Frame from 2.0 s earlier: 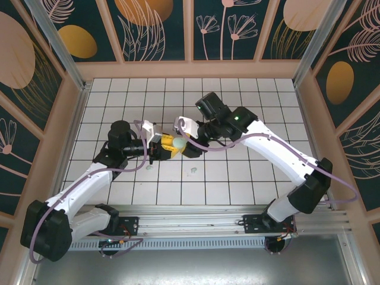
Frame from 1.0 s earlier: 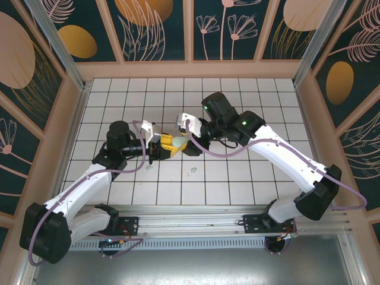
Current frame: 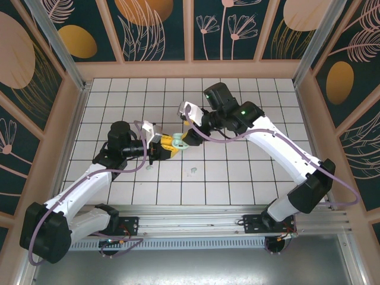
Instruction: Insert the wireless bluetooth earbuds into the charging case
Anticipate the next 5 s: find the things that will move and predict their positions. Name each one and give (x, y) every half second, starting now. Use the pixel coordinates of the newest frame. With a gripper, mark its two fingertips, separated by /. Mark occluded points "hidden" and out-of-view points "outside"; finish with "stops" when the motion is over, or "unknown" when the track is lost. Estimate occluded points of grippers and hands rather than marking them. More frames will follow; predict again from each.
mint green charging case: (180, 141) (174, 136) (168, 130) (160, 127) (152, 121) (150, 113) (150, 114) (150, 114) (150, 111) (148, 103) (147, 100)
mint green earbud: (149, 167) (149, 167) (149, 167) (149, 167) (149, 167) hidden hidden (143, 166) stops
robot's left gripper: (176, 143)/(177, 148) (175, 140)/(177, 144) (168, 135)/(171, 139) (155, 132)/(159, 134) (149, 129)/(153, 130) (148, 119)/(152, 120) (148, 120)/(152, 121) (148, 121)/(153, 122) (148, 117)/(153, 119) (146, 109)/(151, 110) (145, 105)/(149, 106)
robot's right gripper: (182, 138)/(186, 125) (185, 134)/(189, 123) (194, 133)/(202, 125) (199, 145)/(207, 143) (165, 166)/(170, 162) (147, 170)/(151, 165) (146, 171)/(149, 165) (148, 169)/(150, 165) (151, 169)/(154, 164) (149, 163)/(153, 160) (146, 159)/(151, 160)

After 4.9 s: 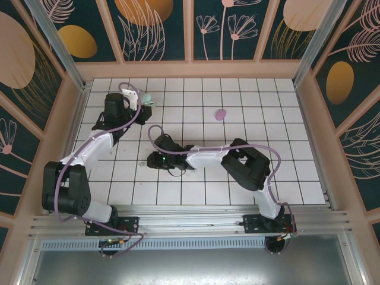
robot's right gripper: (150, 162)/(155, 163) (141, 161)/(146, 163) (139, 160)/(145, 162) (141, 162)/(146, 163) (139, 160)/(144, 161) (136, 158)/(142, 157) (136, 162)/(141, 159) (135, 165)/(141, 162) (136, 166)/(141, 162) (137, 167)/(142, 163) (143, 166)/(146, 164)

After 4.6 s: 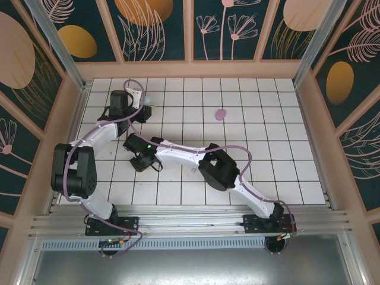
mint green charging case: (147, 103) (147, 103) (153, 107) (161, 119) (165, 124) (169, 127) (173, 128) stops
robot's left gripper: (145, 109)/(149, 110) (145, 109)/(150, 110) (151, 114)/(155, 115) (158, 125)/(161, 127) (167, 134)/(170, 137) (165, 132)/(168, 135) (170, 134)/(173, 137) (169, 133)/(172, 136) (169, 133)/(172, 136) (169, 133)/(172, 136) (170, 130)/(173, 133)
robot's right gripper: (138, 166)/(142, 163) (149, 168)/(151, 166) (182, 156)/(185, 154) (208, 152)/(210, 151) (213, 160)/(219, 157) (215, 155)/(220, 156) (213, 170)/(215, 171) (221, 165)/(222, 165) (224, 154)/(225, 155) (221, 161)/(222, 161) (218, 167)/(218, 167)

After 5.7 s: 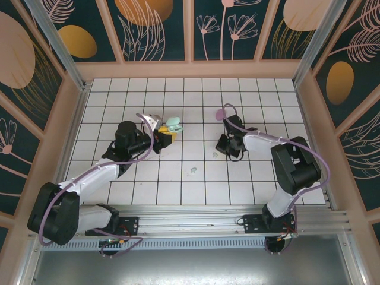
mint green charging case: (175, 125) (176, 126) (178, 127) (179, 129) (180, 129) (180, 130) (181, 130) (182, 130) (184, 131) (186, 133) (187, 134)
robot's left gripper: (171, 131)/(174, 133) (172, 132)/(175, 134) (175, 133)/(177, 136) (176, 134)/(178, 137) (176, 134)/(179, 138) (177, 135)/(179, 138) (177, 135)/(180, 138) (178, 135)/(181, 138) (178, 135)/(181, 138) (178, 138)/(181, 142) (184, 137)/(187, 141)
robot's right gripper: (221, 150)/(221, 150) (217, 146)/(222, 147) (215, 154)/(220, 155) (214, 156)/(218, 157) (213, 156)/(218, 157) (213, 155)/(218, 156) (213, 155)/(218, 156) (215, 153)/(220, 154) (213, 153)/(216, 153) (216, 137)/(218, 137) (196, 131)/(199, 131)

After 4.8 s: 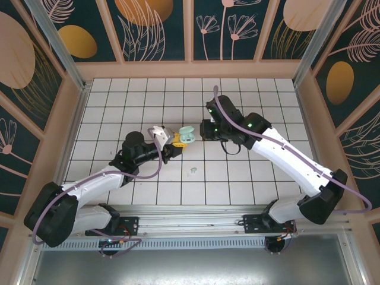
mint green charging case: (187, 135) (187, 133) hidden hidden hidden (180, 136) (175, 137) (172, 140) stops
mint green earbud: hidden hidden hidden hidden hidden (178, 140) (173, 141) (170, 144) stops
robot's left gripper: (183, 138)/(185, 143) (184, 136)/(187, 140) (184, 136)/(187, 140) (184, 136)/(187, 141) (184, 137)/(187, 141) (180, 137)/(183, 142) (170, 142)/(173, 146) (168, 144)/(172, 148) stops
robot's right gripper: (204, 130)/(206, 130) (191, 136)/(193, 136) (188, 134)/(190, 134) (185, 134)/(188, 134) (183, 135)/(190, 135) (192, 128)/(200, 128) (211, 155)/(216, 156) (194, 169)/(198, 170) (188, 169)/(192, 170) (190, 170)/(196, 171) (191, 169)/(196, 170)

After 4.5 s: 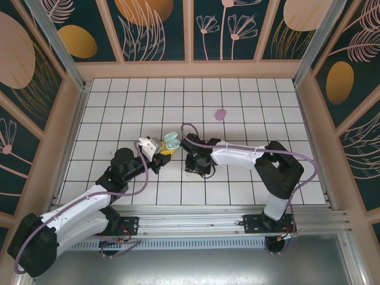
mint green charging case: (172, 141) (172, 142) (172, 143) (173, 142) (175, 143) (181, 144) (182, 146) (182, 146) (183, 146) (184, 146) (184, 143)
mint green earbud: (170, 144) (170, 146) (170, 147) (170, 146) (173, 146) (178, 148) (179, 150) (179, 150) (180, 150) stops
robot's left gripper: (168, 145)/(172, 149) (168, 147)/(172, 151) (168, 148)/(172, 151) (168, 147)/(172, 151) (172, 145)/(175, 149) (177, 147)/(180, 152) (179, 149)/(181, 154) (180, 149)/(182, 154) stops
robot's right gripper: (190, 170)/(196, 171) (191, 169)/(196, 170) (192, 168)/(197, 169) (193, 161)/(196, 162) (195, 141)/(198, 142) (187, 142)/(189, 142) (187, 147)/(189, 145) (186, 148)/(188, 146) (185, 148)/(188, 146) (184, 149)/(189, 146) (184, 146)/(189, 142)

